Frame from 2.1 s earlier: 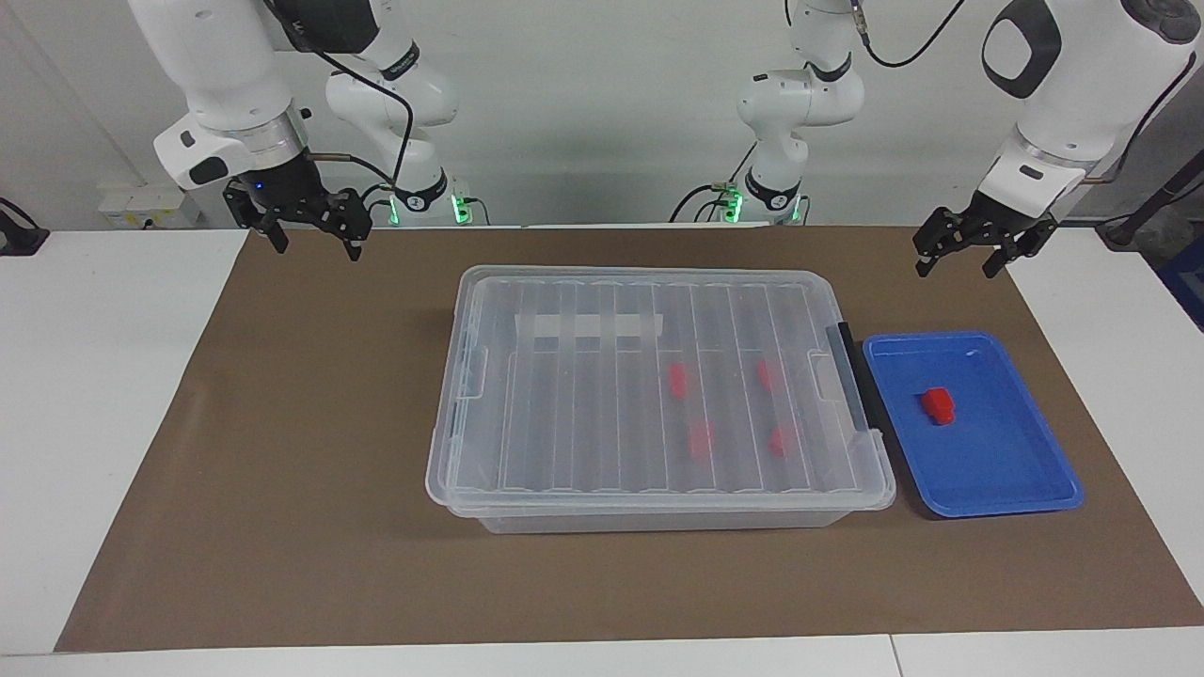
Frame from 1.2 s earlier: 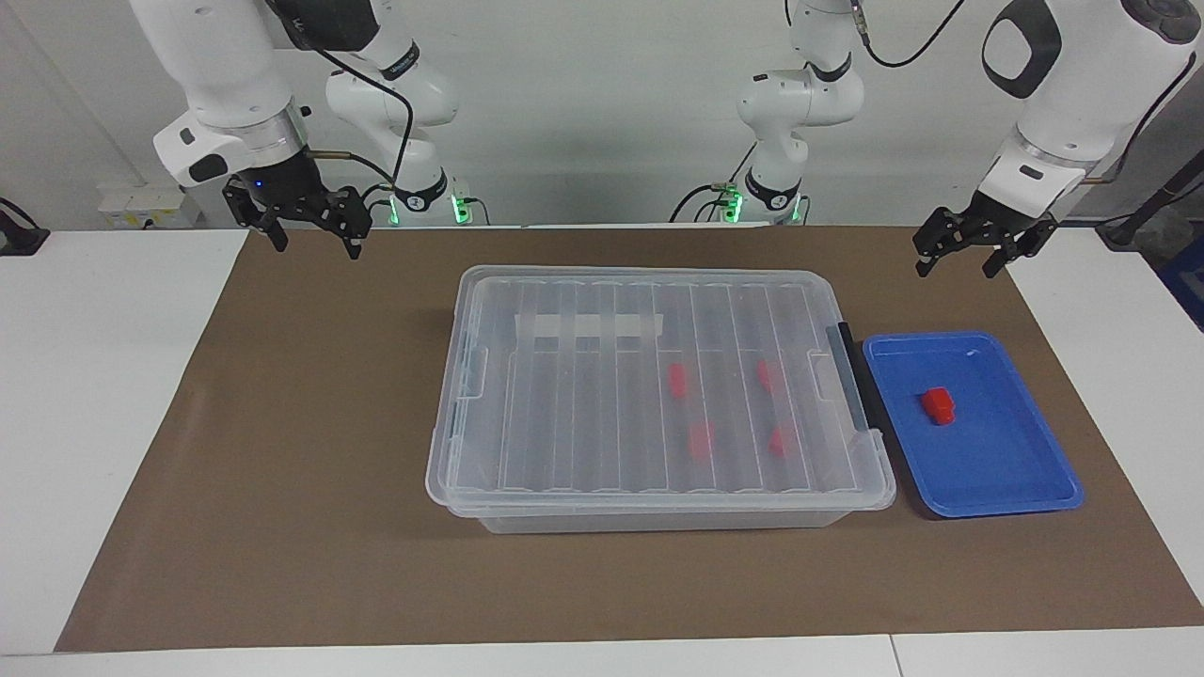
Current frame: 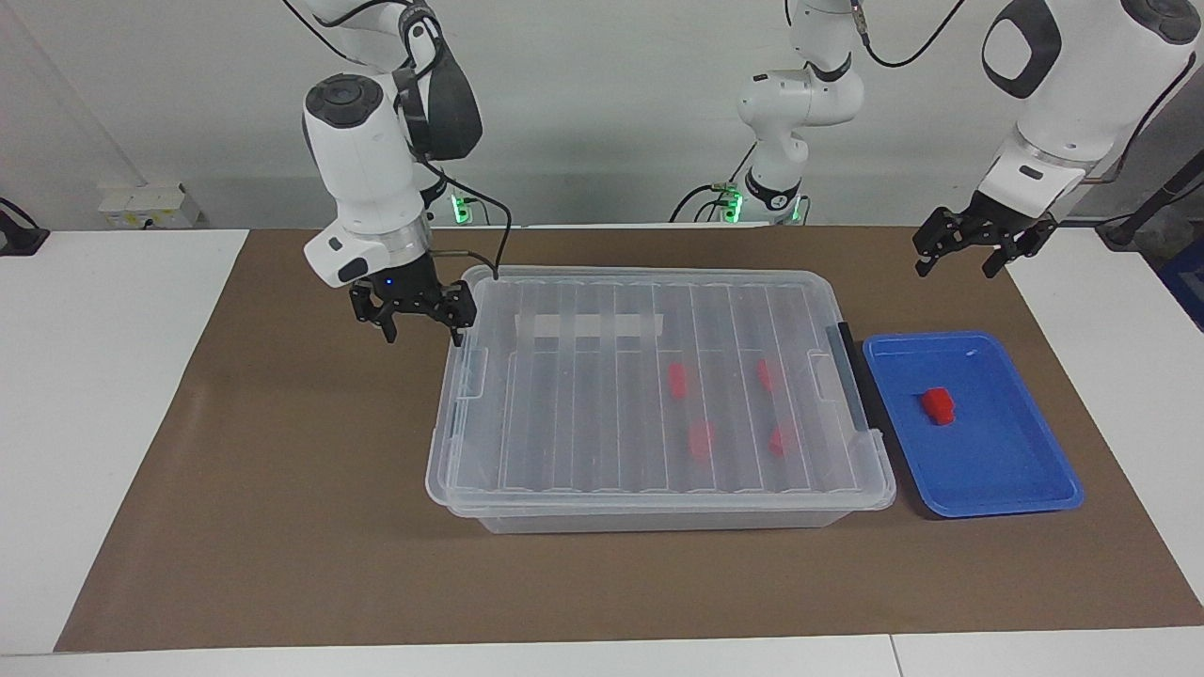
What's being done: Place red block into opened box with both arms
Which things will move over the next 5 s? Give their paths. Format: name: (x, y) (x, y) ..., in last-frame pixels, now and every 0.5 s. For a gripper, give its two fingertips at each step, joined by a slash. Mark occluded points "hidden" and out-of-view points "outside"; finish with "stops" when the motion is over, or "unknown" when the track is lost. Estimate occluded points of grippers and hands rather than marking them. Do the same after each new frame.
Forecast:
clear plastic box lid: (655, 385) (655, 385) (647, 385) (615, 385) (576, 385) (536, 385) (499, 385) stops
red block: (937, 404) (937, 404) (937, 404) (937, 404) (937, 404) (937, 404) (937, 404) (937, 404) (942, 403) (973, 387) (939, 359)
robot's left gripper: (926, 271)/(988, 271) (926, 271)/(987, 271) (968, 268)/(1024, 262) (968, 306)/(1021, 297) (967, 360)/(1016, 348) (946, 403)/(994, 395) (930, 401)/(980, 398) (923, 403)/(968, 401) (932, 406)/(950, 405) (958, 387)/(976, 386) (946, 349)/(964, 344)
robot's right gripper: (395, 338)/(456, 342) (409, 349)/(467, 353) (404, 351)/(462, 352) (362, 360)/(422, 355) (325, 366)/(386, 356) (289, 369)/(351, 353) (256, 370)/(318, 350) (255, 366)/(316, 346) (275, 323)/(339, 314) (299, 290)/(365, 292) (287, 253)/(356, 259)

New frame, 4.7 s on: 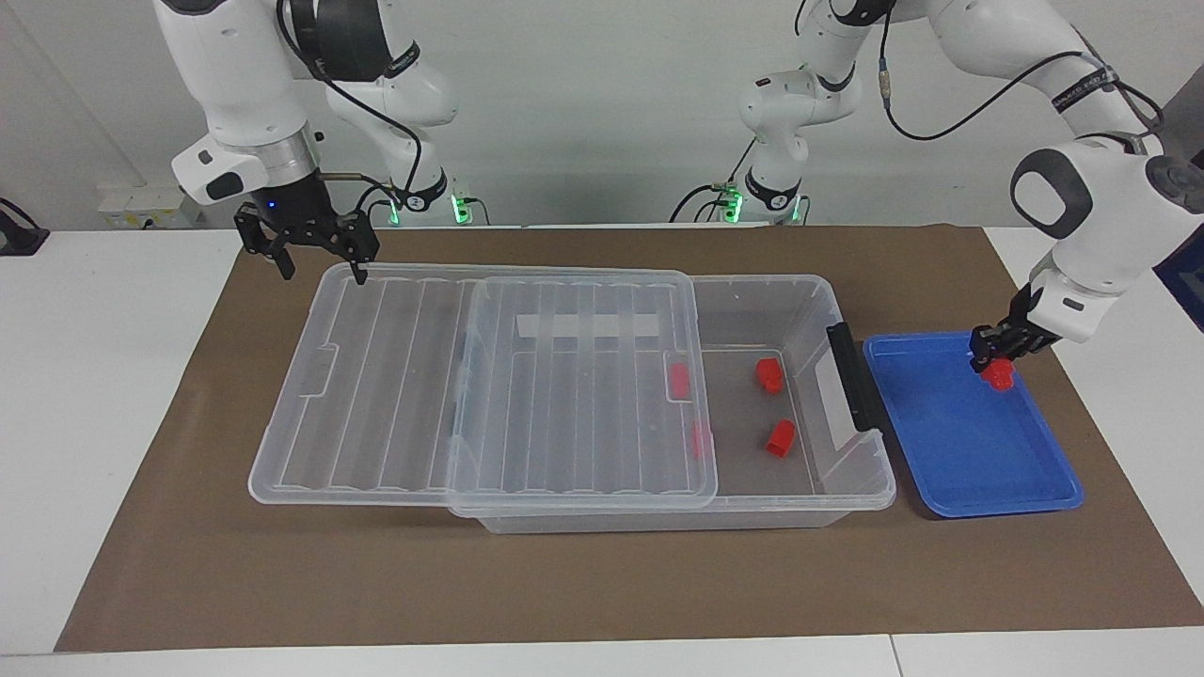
red block: (997, 372) (897, 349) (867, 348) (802, 364) (771, 374) (741, 384) (739, 394) stops
robot's left gripper: (979, 368)/(998, 365) (885, 346)/(903, 340) (849, 347)/(864, 337) (780, 370)/(791, 358) (752, 380)/(762, 368) (725, 387)/(740, 379) (724, 404)/(740, 398) (721, 405)/(740, 399) (715, 403)/(748, 391) (746, 384)/(780, 369) (822, 343)/(862, 318)
robot's right gripper: (293, 275)/(360, 280) (283, 247)/(353, 253) (279, 257)/(347, 265) (281, 260)/(350, 268) (282, 261)/(350, 268) (283, 261)/(351, 269) (283, 261)/(351, 269) (285, 261)/(353, 268) (294, 274)/(331, 279) (279, 303)/(280, 304) (256, 347)/(257, 347)

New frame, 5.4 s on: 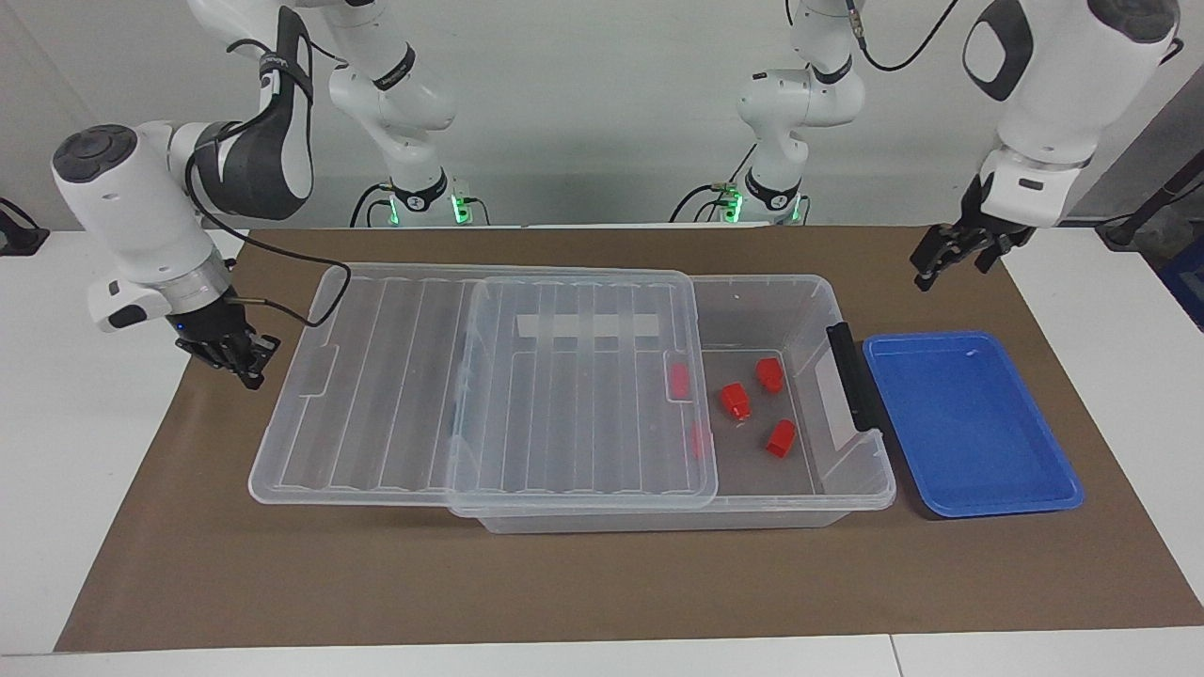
clear plastic box lid: (493, 385) (494, 385) (505, 385) (531, 385) (588, 385) (636, 386) (655, 387) stops
robot's left gripper: (926, 285)/(981, 268) (944, 270)/(1002, 257) (944, 270)/(1002, 257) (940, 273)/(1002, 265) (937, 275)/(1003, 272) (937, 272)/(1004, 269) (939, 272)/(1006, 269) (939, 274)/(1004, 267) (914, 272)/(972, 271) stops
robot's right gripper: (255, 383)/(256, 383) (261, 386)/(262, 386) (295, 398)/(295, 398) (319, 399)/(319, 399) (388, 393)/(389, 393) (425, 385)/(425, 384) (441, 381)/(442, 380) (433, 371)/(434, 371) (373, 333)/(385, 333) (303, 300)/(367, 305) (280, 274)/(348, 282)

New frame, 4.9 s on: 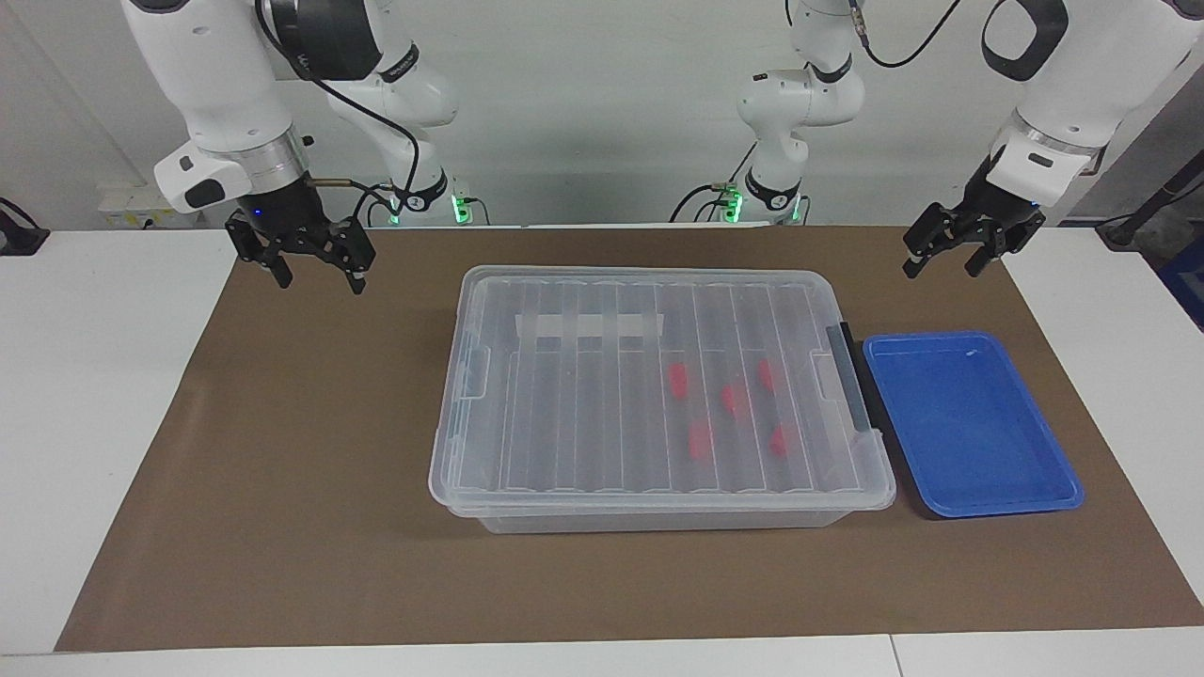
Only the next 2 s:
robot's right gripper: (289, 283)/(357, 289) (253, 251)/(322, 261) (256, 247)/(324, 257) (265, 237)/(333, 246) (271, 241)/(338, 248)

